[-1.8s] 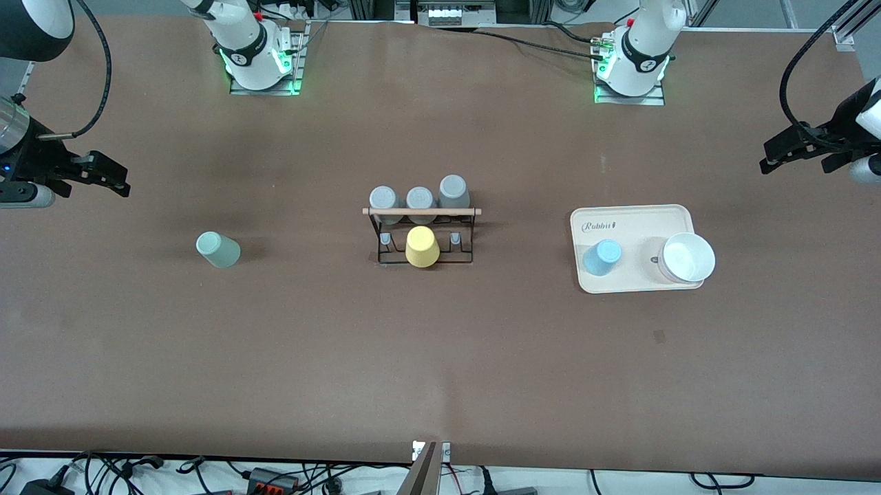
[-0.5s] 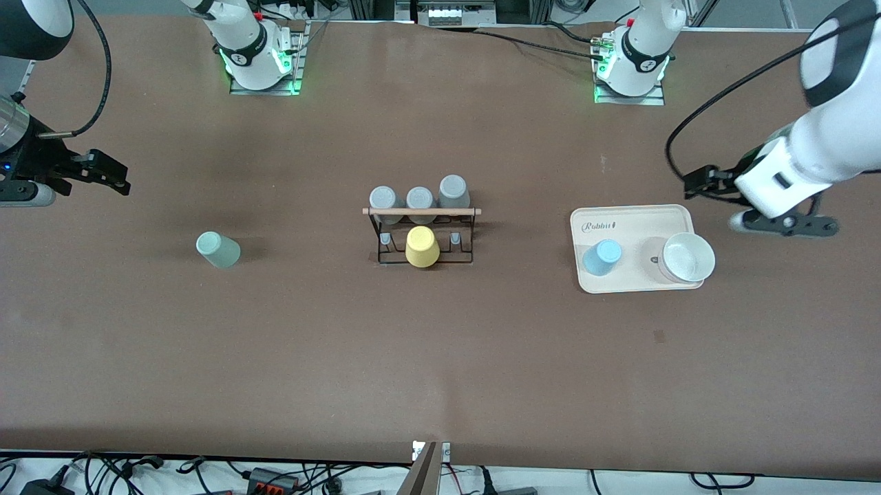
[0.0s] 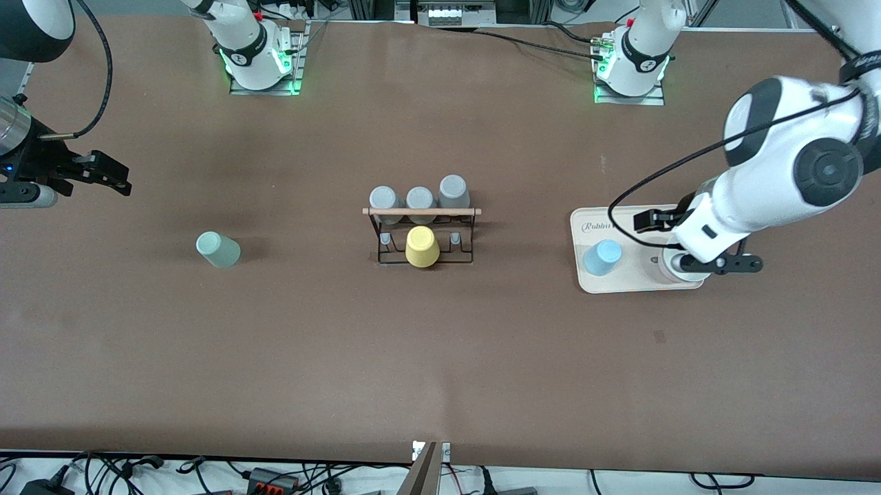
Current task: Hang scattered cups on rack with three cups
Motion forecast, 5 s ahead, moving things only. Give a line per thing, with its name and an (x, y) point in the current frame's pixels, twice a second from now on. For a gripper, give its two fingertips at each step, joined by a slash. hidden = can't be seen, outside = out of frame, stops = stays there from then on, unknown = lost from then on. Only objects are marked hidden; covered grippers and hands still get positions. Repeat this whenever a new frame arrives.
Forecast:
blue cup: (602, 257) (602, 257) (602, 257) (602, 257) (594, 256) (567, 253) (539, 249) (509, 245) (472, 242) (456, 241) hidden
robot's left gripper: (639, 229)/(685, 229) (606, 247)/(645, 245) (588, 253)/(623, 250) (589, 251)/(623, 249) (595, 254)/(619, 252) (606, 263)/(633, 261) (560, 247)/(589, 242) (488, 230)/(516, 222) (449, 227)/(476, 218) (441, 226)/(468, 217) (444, 232)/(470, 223)
robot's right gripper: (73, 191)/(126, 191) (74, 192)/(127, 191) (76, 193)/(129, 192) (79, 194)/(131, 194) (90, 199)/(142, 198) stops

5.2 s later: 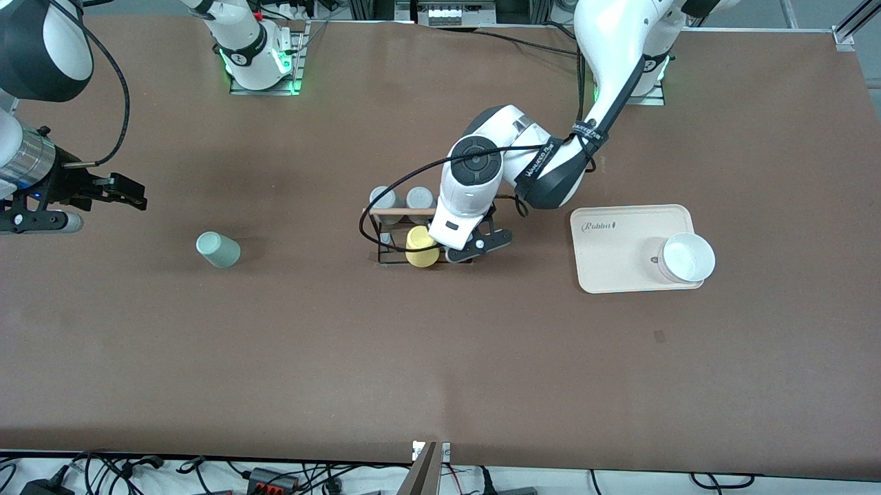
robot's left gripper: (444, 233)/(469, 224) (443, 233)/(468, 225) (441, 235)/(466, 226) (436, 236)/(471, 224) (440, 235)/(480, 222) (525, 244)/(570, 230) (625, 260)/(675, 250) (711, 248)/(764, 246) (759, 216)/(818, 219) (771, 192)/(832, 198) (768, 193)/(828, 196)
robot's right gripper: (91, 206)/(142, 205) (94, 208)/(144, 207) (95, 208)/(145, 208) (95, 208)/(145, 208) (95, 208)/(145, 208) (95, 209)/(145, 208) (99, 211)/(148, 210) (121, 228)/(167, 227) (164, 236)/(204, 235) (187, 244)/(224, 242) (193, 244)/(229, 243)

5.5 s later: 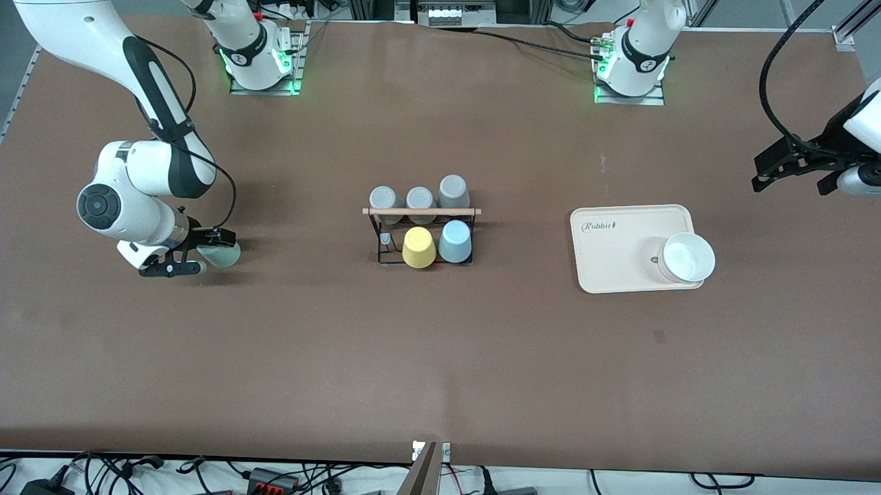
pale green cup: (218, 249) (207, 256) (223, 259) (293, 253) (351, 250) (379, 247) (387, 245) stops
robot's left gripper: (757, 187)/(817, 189) (759, 182)/(820, 185) (759, 182)/(821, 184) (759, 180)/(822, 182) (762, 178)/(826, 181) (761, 180)/(824, 183) (758, 183)/(820, 186) (759, 184)/(822, 186) (759, 183)/(822, 186) (760, 180)/(822, 180) (774, 177)/(829, 174)
robot's right gripper: (195, 244)/(230, 242) (196, 251)/(221, 250) (182, 256)/(213, 252) (276, 237)/(307, 238) (339, 236)/(369, 240) (359, 234)/(388, 238) (370, 230)/(398, 232) (371, 231)/(398, 234) (362, 229)/(401, 234) (327, 236)/(370, 245) (209, 272)/(253, 284)

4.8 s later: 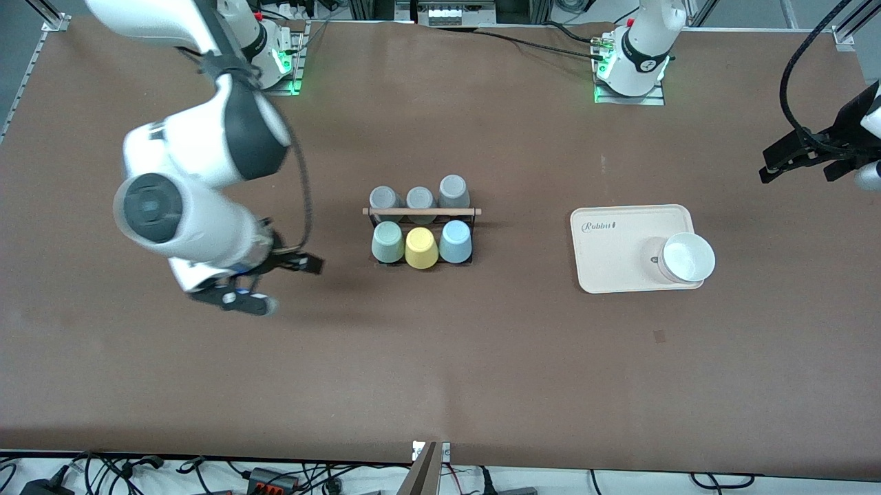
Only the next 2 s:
robot's right gripper: (267, 257)/(311, 268) (141, 274)/(188, 284) (42, 255)/(97, 258) (37, 236)/(94, 239) (57, 213)/(111, 214)

